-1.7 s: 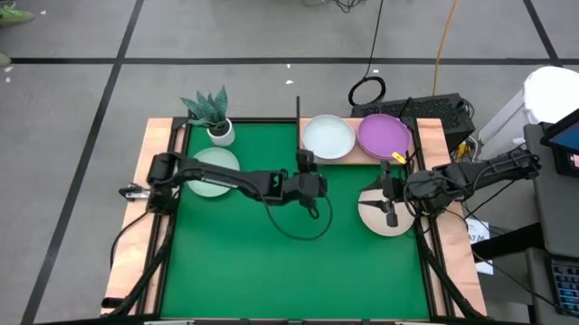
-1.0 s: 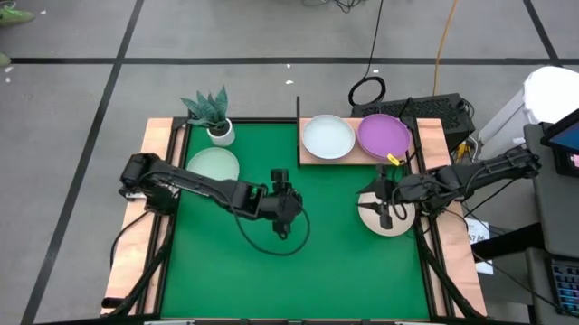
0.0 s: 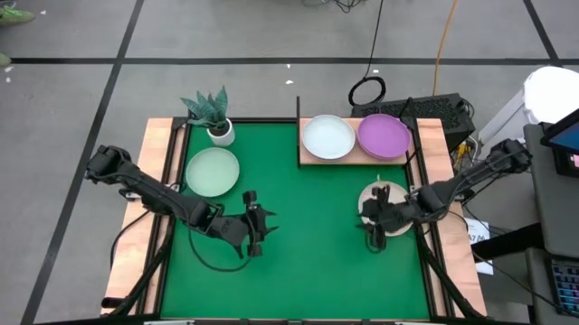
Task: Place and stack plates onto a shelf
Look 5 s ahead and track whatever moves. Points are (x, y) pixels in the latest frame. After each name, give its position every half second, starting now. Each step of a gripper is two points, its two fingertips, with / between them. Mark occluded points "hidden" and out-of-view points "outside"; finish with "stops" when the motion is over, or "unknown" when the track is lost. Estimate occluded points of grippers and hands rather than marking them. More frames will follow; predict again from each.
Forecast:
pale pink plate: (386, 209) (386, 209) (386, 209) (386, 209) (386, 209) (382, 210) (378, 212) (375, 213) (354, 202) (348, 181) (357, 154)
robot's right gripper: (354, 224)/(355, 216) (367, 249)/(367, 240) (381, 242)/(382, 233) (382, 241)/(383, 232) (383, 242)/(384, 233) (385, 237)/(386, 229) (385, 233)/(385, 232) (376, 237)/(376, 237) (358, 233)/(358, 233) (352, 209)/(352, 209) (358, 182)/(358, 182)

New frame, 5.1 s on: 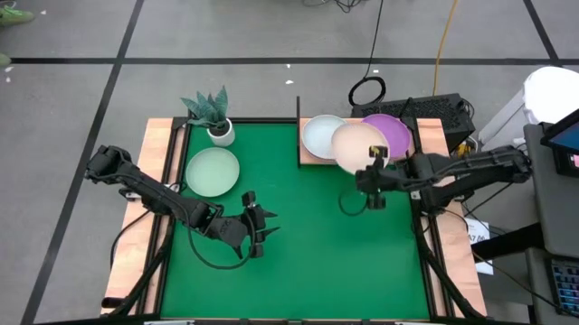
pale pink plate: (360, 149) (372, 138) (379, 132) (381, 132) stops
robot's right gripper: (359, 177)/(359, 177) (367, 164)/(367, 164) (371, 156)/(371, 156) (373, 154)/(373, 153) (374, 152)/(374, 152) (374, 152)/(374, 152) (374, 151)/(374, 151) (377, 150)/(377, 150) (378, 148)/(378, 146) stops

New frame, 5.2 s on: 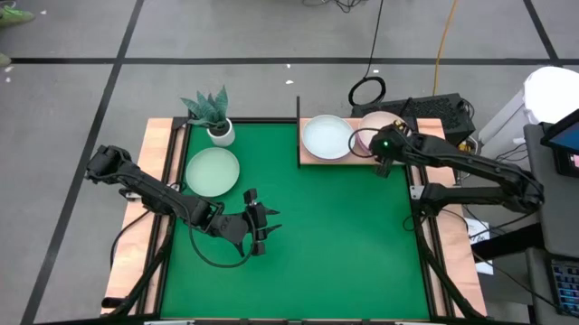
mint green plate: (212, 172) (212, 172) (212, 172) (212, 172) (212, 172) (212, 172) (224, 166) (244, 157) (263, 147) (286, 139) (309, 132)
robot's left gripper: (280, 213)/(282, 225) (276, 209)/(278, 221) (258, 192)/(263, 200) (233, 179)/(241, 185) (232, 181)/(240, 187) (231, 180)/(238, 186) (233, 182)/(235, 184) (241, 186)/(241, 186) (268, 183)/(268, 183) (289, 160)/(289, 161) (315, 157)/(315, 157)
robot's right gripper: (375, 150)/(379, 142) (359, 170)/(361, 162) (347, 197)/(346, 188) (347, 197)/(346, 189) (347, 198)/(347, 189) (348, 198)/(347, 189) (348, 198)/(347, 189) (348, 198)/(347, 189) (349, 199)/(348, 190) (350, 199)/(349, 190) (358, 194)/(358, 185)

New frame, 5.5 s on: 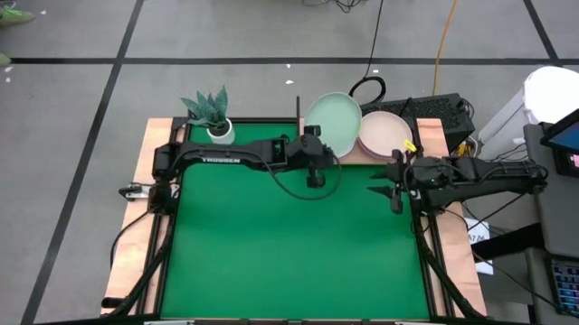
mint green plate: (333, 125) (335, 127) (336, 130) (330, 132) (330, 134) (328, 135) stops
robot's left gripper: (331, 152)/(331, 153) (336, 156)/(336, 156) (333, 156)/(333, 157) (330, 156)/(330, 157) (329, 155)/(329, 156) (326, 146)/(327, 155) (317, 146)/(320, 156) (296, 149)/(299, 156) (282, 161)/(284, 166) (288, 172)/(289, 177) (281, 181)/(281, 184)
robot's right gripper: (367, 187)/(368, 179) (368, 189)/(369, 180) (369, 189)/(369, 180) (369, 189)/(369, 180) (369, 189)/(369, 180) (369, 189)/(369, 180) (370, 190)/(370, 181) (370, 190)/(371, 182) (368, 190)/(368, 181) (354, 184)/(354, 183) (352, 186)/(352, 186)

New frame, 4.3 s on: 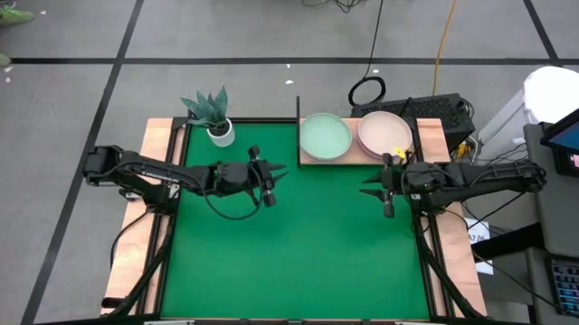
robot's left gripper: (286, 166)/(288, 171) (284, 180)/(285, 185) (279, 194)/(279, 194) (270, 196)/(270, 196) (258, 196)/(258, 196) (244, 199)/(244, 199) stops
robot's right gripper: (360, 190)/(361, 183) (352, 183)/(352, 183) (350, 187)/(350, 187) (350, 190)/(350, 190) (351, 192)/(351, 192) (351, 192)/(351, 192) (352, 194)/(352, 194) (358, 197)/(358, 197) (362, 193)/(362, 193) stops

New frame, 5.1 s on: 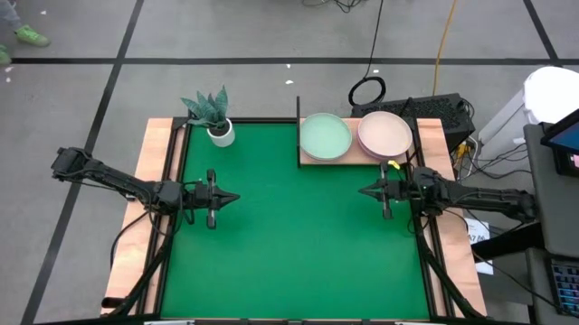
robot's left gripper: (240, 198)/(240, 198) (240, 199)/(240, 199) (240, 199)/(240, 199) (240, 198)/(240, 198) (237, 196)/(237, 196) (230, 192)/(230, 192) stops

